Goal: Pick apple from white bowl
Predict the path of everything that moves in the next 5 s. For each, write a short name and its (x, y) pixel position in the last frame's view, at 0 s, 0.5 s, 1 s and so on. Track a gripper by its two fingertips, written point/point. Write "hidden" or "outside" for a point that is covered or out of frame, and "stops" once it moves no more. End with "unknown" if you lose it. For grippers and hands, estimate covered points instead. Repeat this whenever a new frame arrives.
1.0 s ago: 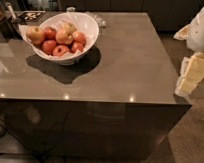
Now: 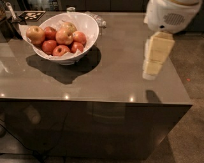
robot gripper: (148, 78)/(145, 22) (132, 68)/(131, 14) (117, 59)/(118, 8) (102, 46)/(105, 4) (87, 33)/(91, 0) (76, 35)/(82, 5) (66, 36)/(72, 9) (63, 39)/(70, 14) (60, 41)/(68, 18) (59, 45)/(67, 23) (59, 44)/(66, 28)

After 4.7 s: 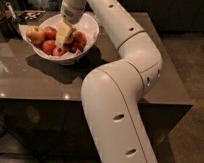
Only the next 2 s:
red-yellow apple: (64, 37) (65, 36) (65, 36) (64, 34) (62, 30)
robot gripper: (59, 46)/(66, 24) (60, 44)/(66, 30) (60, 43)/(65, 32) (59, 41)/(64, 30) (56, 37)/(62, 25)

